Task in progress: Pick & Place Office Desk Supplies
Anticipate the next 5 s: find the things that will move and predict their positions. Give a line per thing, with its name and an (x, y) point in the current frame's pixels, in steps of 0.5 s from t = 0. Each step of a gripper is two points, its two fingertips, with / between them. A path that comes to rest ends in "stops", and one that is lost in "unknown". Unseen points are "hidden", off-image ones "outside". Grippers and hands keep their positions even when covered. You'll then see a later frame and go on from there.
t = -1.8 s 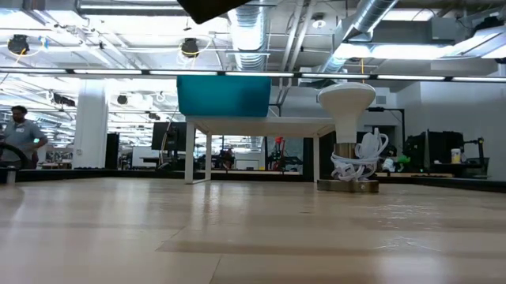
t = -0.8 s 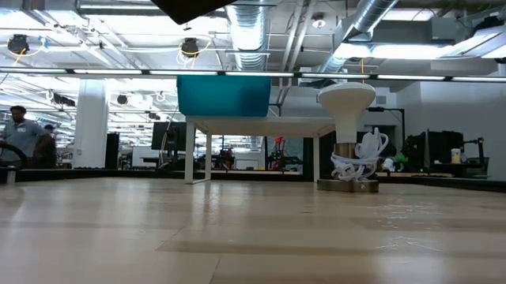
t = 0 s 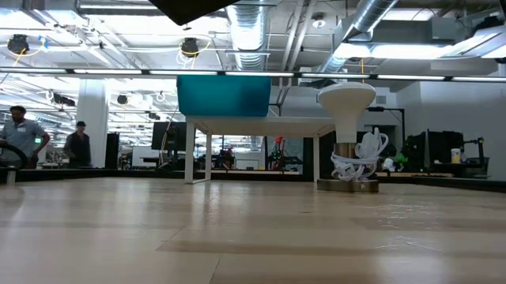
black slotted tray: (190, 0) (188, 0) (183, 0) (176, 0) (167, 0) (158, 0) (157, 0) hidden hidden (221, 4) (291, 15)

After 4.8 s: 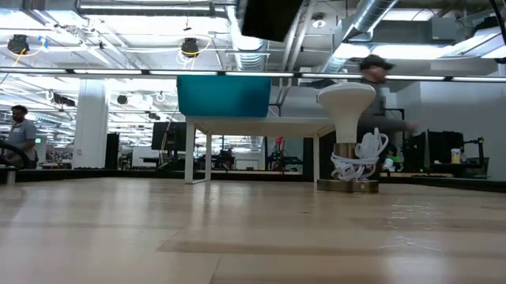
black slotted tray: (273, 11) (319, 21) (316, 58) (314, 94) (307, 104) (305, 105) (305, 106) (303, 108) (301, 109) (295, 111) (295, 111)
robot's right gripper: outside outside (307, 48)/(307, 48) (297, 86)/(297, 86) (289, 94)/(289, 94) (282, 93)/(282, 93) (280, 93)/(281, 93) (277, 99)/(277, 99) (277, 104)/(278, 104) (266, 101)/(270, 102) (265, 89)/(270, 90)

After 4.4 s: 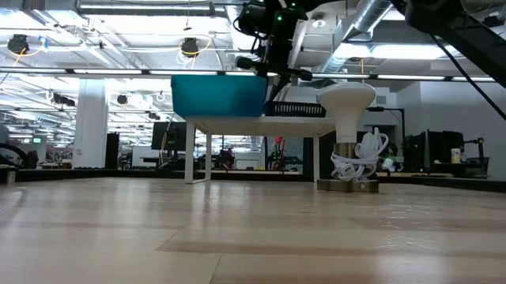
robot's left gripper: outside outside outside outside outside outside (128, 18)/(131, 14) (158, 77)/(158, 77) (175, 106)/(175, 106) (189, 109)/(189, 109) (169, 83)/(169, 83)
robot's right gripper: (266, 101)/(270, 102) (268, 93)/(273, 94) (246, 70)/(250, 72) (300, 77)/(304, 76) (312, 88)/(313, 88) (307, 92)/(307, 92) (310, 44)/(310, 44) outside outside outside outside

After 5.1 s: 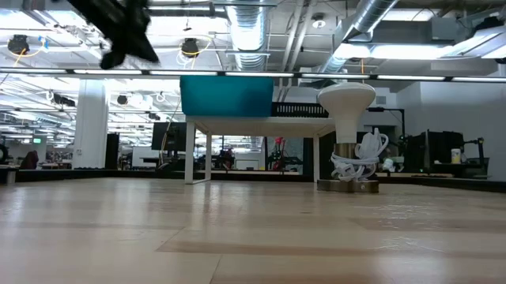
yellow slotted basket: hidden hidden hidden hidden hidden hidden hidden (504, 113) (476, 47) (405, 25) (341, 39)
robot's left gripper: (160, 67)/(160, 67) outside (158, 7)/(158, 7) outside outside outside outside outside stops
robot's right gripper: outside outside outside outside outside outside outside outside outside (421, 11)/(421, 11) (345, 34)/(345, 34)

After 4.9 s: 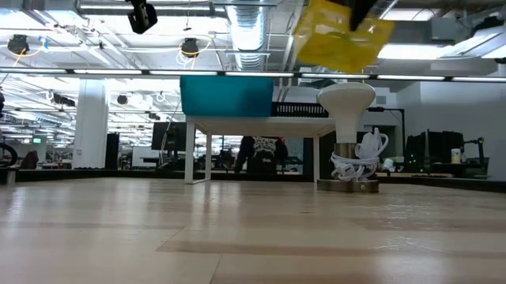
yellow slotted basket: (343, 36) (332, 50) (320, 64) (316, 73) (313, 81) (311, 89) (310, 93) (310, 96) (310, 98) (310, 100) (309, 101)
robot's right gripper: (358, 32)/(358, 32) (329, 48)/(329, 48) (325, 63)/(325, 63) (327, 70)/(327, 70) (321, 80)/(321, 80) (315, 82)/(315, 82) (316, 85)/(316, 85) (316, 92)/(316, 92) (315, 90)/(315, 90) stops

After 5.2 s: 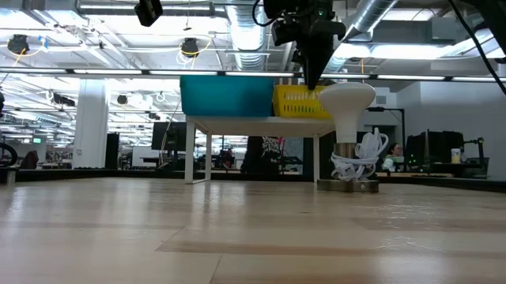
robot's left gripper: outside outside outside outside outside outside outside outside outside outside (134, 23)/(134, 23)
robot's right gripper: (312, 89)/(311, 90) (314, 76)/(313, 77) (333, 58)/(333, 58) (350, 86)/(350, 86) (358, 98)/(358, 98) (350, 97)/(350, 97) (346, 95)/(346, 95) (357, 92)/(357, 92) (373, 39)/(373, 39) outside outside

